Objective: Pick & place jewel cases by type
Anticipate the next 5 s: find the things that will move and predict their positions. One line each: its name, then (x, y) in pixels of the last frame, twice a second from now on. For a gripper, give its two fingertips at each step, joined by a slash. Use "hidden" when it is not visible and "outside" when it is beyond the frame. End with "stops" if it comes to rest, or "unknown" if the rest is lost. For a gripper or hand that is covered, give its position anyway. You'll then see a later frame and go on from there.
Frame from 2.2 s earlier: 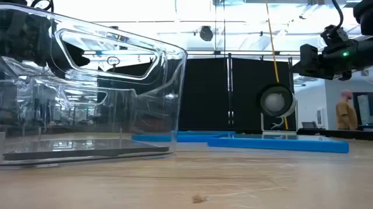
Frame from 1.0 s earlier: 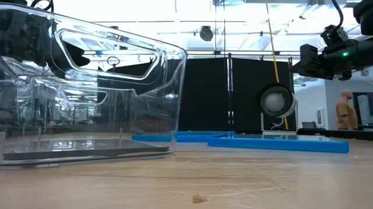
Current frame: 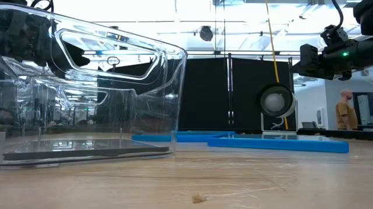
robot's left gripper: (91, 61)/(86, 53) (91, 61)/(86, 53) (91, 61)/(86, 53) (91, 61)/(86, 53) (91, 61)/(86, 53) (91, 61)/(86, 53) (91, 61)/(86, 53) (91, 61)/(86, 53) (94, 49)/(89, 40) (96, 46)/(94, 38) (105, 63)/(108, 56)
robot's right gripper: (294, 80)/(304, 81) (294, 80)/(304, 81) (294, 80)/(304, 81) (294, 80)/(304, 81) (294, 80)/(304, 81) (294, 76)/(304, 79) (283, 65)/(288, 77) (283, 66)/(288, 76) (282, 78)/(287, 85) (284, 62)/(280, 72) (253, 68)/(253, 70)

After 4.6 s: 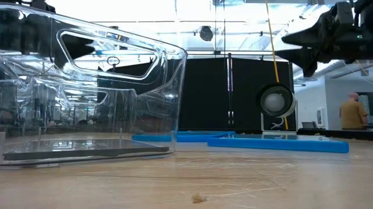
blue jewel case: (204, 134) (204, 134) (204, 134) (204, 134) (204, 134) (204, 134) (204, 134) (199, 134) (199, 129) (201, 123) (202, 117)
robot's left gripper: (97, 49)/(96, 40) (107, 65)/(111, 57) (141, 92)/(146, 90) (160, 113)/(165, 113) (167, 132)/(168, 132) (171, 123)/(172, 128) (178, 124)/(179, 125) (178, 130)/(181, 131) (180, 134)/(184, 135) stops
robot's right gripper: (283, 55)/(279, 66) (242, 81)/(242, 79) (229, 119)/(231, 114) (236, 124)/(240, 120) (240, 132)/(242, 129) (231, 125)/(235, 123) (235, 127)/(240, 124) (234, 139)/(239, 137) (224, 136)/(229, 134) (210, 102)/(215, 100) (211, 101)/(215, 95)

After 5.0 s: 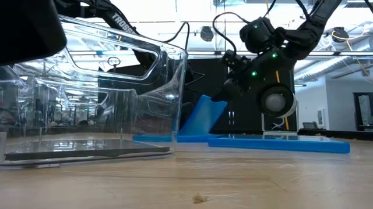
blue jewel case: (202, 117) (209, 99) (215, 81) (222, 64) (257, 39) (274, 12) (285, 4) (307, 1) hidden hidden hidden
robot's left gripper: (181, 134)/(185, 135) (181, 134)/(185, 135) (181, 129)/(185, 129) (192, 64)/(194, 61) (151, 30)/(150, 22) (107, 29)/(103, 19) (93, 41)/(90, 34) (87, 53)/(84, 47) stops
robot's right gripper: (211, 101)/(215, 95) (211, 117)/(212, 107) (213, 105)/(213, 104) (229, 54)/(229, 54) (272, 27)/(272, 28) outside outside outside outside outside outside

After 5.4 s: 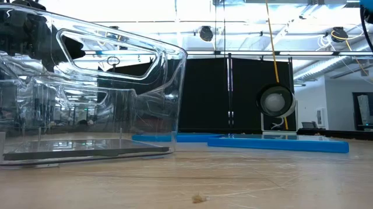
blue jewel case: (371, 1) (369, 28) (370, 31) (371, 33) (371, 36) (370, 79) (368, 143) stops
blue jewel case: (278, 143) (278, 143) (275, 143) (272, 143) stops
clear plastic bin: hidden (371, 100) (366, 102) (362, 104) (358, 106) stops
robot's right gripper: outside outside outside outside outside outside outside (307, 2)/(295, 11) (232, 35)/(231, 37) (188, 81)/(188, 81) (194, 132)/(194, 132)

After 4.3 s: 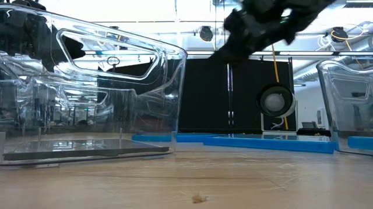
robot's left gripper: (87, 52)/(84, 46) (87, 50)/(85, 44) (87, 49)/(85, 42) (87, 51)/(85, 43) (87, 51)/(85, 42) (87, 51)/(85, 42) (88, 67)/(88, 62) (104, 75)/(111, 70) (154, 84)/(159, 81) (145, 115)/(150, 116) (139, 134)/(143, 136)
robot's right gripper: (207, 63)/(207, 63) (184, 119)/(184, 119) (199, 137)/(199, 137) (189, 123)/(189, 123) (180, 124)/(180, 124) (187, 130)/(187, 130) (174, 113)/(174, 113) (185, 79)/(185, 79) (204, 75)/(204, 75) (212, 91)/(212, 91) (217, 95)/(217, 95)

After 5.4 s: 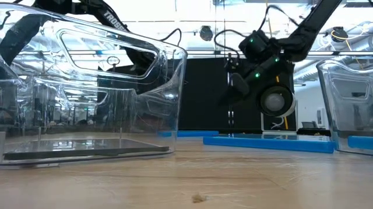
blue jewel case: (188, 134) (190, 134) (189, 134) (184, 128) (178, 122) (173, 117) (169, 113) (169, 112) (170, 110) (172, 109) (174, 109)
robot's left gripper: (149, 131)/(154, 133) (154, 133)/(159, 134) (155, 135)/(159, 136) (153, 135)/(157, 136) (147, 134)/(151, 136) (148, 134)/(152, 136) (148, 134)/(152, 136) (149, 134)/(153, 136) (150, 135)/(154, 136) (146, 136)/(150, 137) (143, 136)/(146, 138)
robot's right gripper: (216, 108)/(216, 108) (211, 118)/(211, 118) (219, 135)/(219, 135) (209, 132)/(209, 132) (191, 99)/(191, 99) (186, 96)/(186, 96) (188, 100)/(189, 96) (183, 97)/(185, 90) (184, 97)/(185, 88) (187, 96)/(187, 86) (184, 92)/(185, 83)

